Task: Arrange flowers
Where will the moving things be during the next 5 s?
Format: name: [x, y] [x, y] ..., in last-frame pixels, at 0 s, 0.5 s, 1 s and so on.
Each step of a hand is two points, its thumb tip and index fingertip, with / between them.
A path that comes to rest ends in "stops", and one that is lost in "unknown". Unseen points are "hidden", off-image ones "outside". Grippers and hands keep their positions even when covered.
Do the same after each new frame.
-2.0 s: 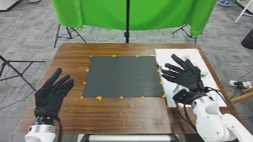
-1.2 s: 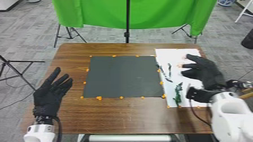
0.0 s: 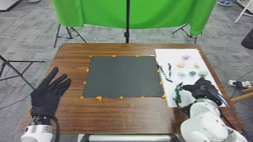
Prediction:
green leafy sprig: [178, 94] [178, 94] hidden [167, 92] [140, 87] [113, 83] hidden hidden [102, 87] stops
left robot hand: [44, 80]/[57, 67] [44, 80]/[57, 67] [44, 80]/[57, 67] [43, 80]/[55, 67] [41, 78]/[53, 65] [40, 71]/[53, 58] [42, 63]/[54, 51] [40, 65]/[53, 52] [37, 73]/[49, 60] [38, 82]/[50, 70] [39, 83]/[51, 71]
right robot hand: [182, 87]/[202, 78] [172, 94]/[182, 82] [170, 94]/[175, 82] [167, 88]/[174, 76] [140, 78]/[145, 65] [104, 76]/[105, 63] [95, 84]/[96, 73] [96, 83]/[99, 71] [90, 81]/[99, 66] [132, 65]/[149, 55] [195, 71]/[213, 63]

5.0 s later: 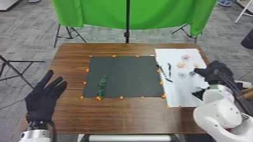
thin branched sprig with buds: [206, 95] [206, 95] [207, 94] [190, 85] [141, 82] [122, 84] [116, 89] stops
left robot hand: [39, 83]/[51, 71] [39, 83]/[51, 71] [39, 82]/[51, 70] [37, 81]/[49, 69] [36, 80]/[49, 68] [36, 79]/[49, 67] [40, 75]/[52, 64] [43, 75]/[56, 64] [44, 75]/[57, 65] [43, 77]/[56, 66] [42, 79]/[55, 67]
right robot hand: [195, 71]/[213, 63] [201, 91]/[216, 81] [207, 95]/[217, 85] [191, 85]/[198, 74] [143, 80]/[147, 68] [123, 80]/[124, 68] [116, 87]/[117, 76] [114, 87]/[117, 75] [123, 84]/[128, 73] [140, 79]/[147, 68] [158, 74]/[166, 64]

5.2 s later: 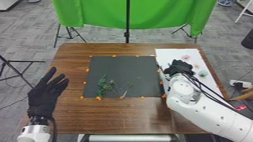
dark forked stem: [165, 73] [164, 73] [164, 72] [162, 71] [151, 71] [139, 84] [138, 87] stops
right robot hand: [164, 72]/[174, 62] [164, 72]/[172, 62] [164, 72]/[170, 61] [162, 71]/[167, 60] [155, 71]/[160, 60] [144, 82]/[148, 71] [141, 86]/[147, 75] [153, 75]/[164, 62] [167, 74]/[176, 62] [181, 78]/[185, 67] [181, 74]/[183, 64]

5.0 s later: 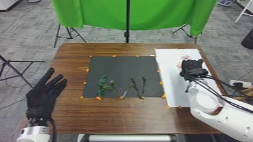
pale flat-petalled flower: [182, 74] [133, 68] [85, 82] [85, 84] [85, 93] hidden [85, 97] [86, 95] [87, 93] stops
left robot hand: [40, 80]/[52, 68] [35, 79]/[47, 67] [33, 70]/[46, 57] [35, 62]/[49, 49] [35, 64]/[49, 51] [33, 66]/[46, 53] [32, 66]/[45, 53] [32, 66]/[45, 53] [31, 70]/[44, 56] [29, 78]/[43, 65] [24, 83]/[40, 71]
right robot hand: [181, 74]/[183, 64] [134, 70]/[134, 59] [86, 85]/[81, 75] [86, 86]/[80, 76] [86, 90]/[80, 77] [81, 98]/[76, 85] [81, 103]/[77, 92] [84, 99]/[81, 89] [84, 97]/[82, 85] [92, 92]/[94, 80] [155, 64]/[162, 55]

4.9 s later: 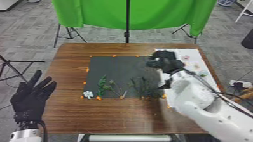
small grey-blue flower: [193, 74] [193, 74] hidden hidden hidden hidden hidden hidden hidden [98, 77] [98, 77]
left robot hand: [23, 83]/[39, 71] [27, 83]/[42, 71] [26, 83]/[42, 71] [28, 82]/[43, 71] [27, 83]/[42, 71] [29, 78]/[44, 67] [32, 70]/[47, 58] [35, 67]/[50, 56] [34, 74]/[49, 63] [33, 81]/[48, 69] [34, 84]/[48, 72]
right robot hand: [147, 64]/[154, 55] [187, 64]/[197, 54] [188, 76]/[195, 65] [189, 76]/[193, 65] [156, 70]/[157, 59] [124, 69]/[123, 57] [93, 71]/[90, 59] [98, 76]/[96, 65] [104, 68]/[106, 55] [109, 60]/[115, 44] [177, 60]/[185, 52]

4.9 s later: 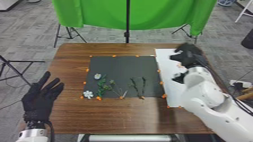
pale blue rose with green base: hidden [203, 74] hidden hidden hidden hidden hidden hidden hidden [108, 84] [108, 84]
left robot hand: [34, 84]/[48, 72] [36, 84]/[49, 73] [37, 84]/[50, 73] [36, 84]/[49, 72] [34, 83]/[48, 72] [33, 82]/[46, 71] [33, 80]/[47, 69] [36, 78]/[49, 67] [36, 79]/[49, 68] [35, 80]/[48, 69] [35, 82]/[48, 70]
right robot hand: [170, 58]/[178, 49] [205, 71]/[217, 62] [197, 75]/[207, 65] [198, 75]/[205, 65] [178, 72]/[183, 61] [132, 67]/[134, 55] [106, 74]/[105, 62] [105, 81]/[103, 70] [104, 79]/[104, 67] [114, 72]/[117, 57] [156, 62]/[161, 50]

